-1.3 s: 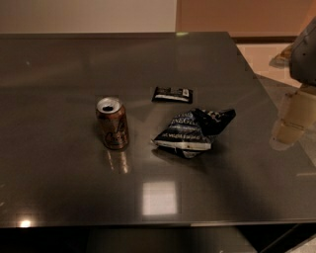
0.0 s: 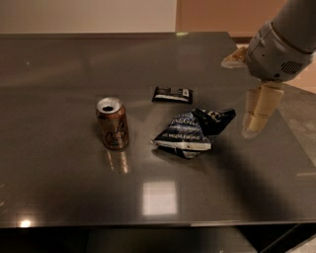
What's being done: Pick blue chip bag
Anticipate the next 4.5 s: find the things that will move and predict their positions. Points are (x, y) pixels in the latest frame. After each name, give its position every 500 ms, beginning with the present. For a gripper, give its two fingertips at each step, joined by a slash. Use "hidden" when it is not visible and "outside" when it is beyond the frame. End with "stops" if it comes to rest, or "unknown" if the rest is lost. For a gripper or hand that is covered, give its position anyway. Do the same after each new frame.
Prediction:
blue chip bag: (193, 131) (193, 131) (193, 131) (192, 131) (192, 131) (192, 131) (203, 134) (217, 116) (224, 94) (226, 79)
robot gripper: (223, 65)/(248, 135) (203, 75)/(235, 142) (183, 85)/(221, 149) (180, 97)/(213, 150) (177, 110)/(204, 150) (178, 120)/(196, 146) (190, 124)/(200, 138) (205, 102)/(212, 117) (212, 79)/(219, 94) (215, 62)/(222, 79)

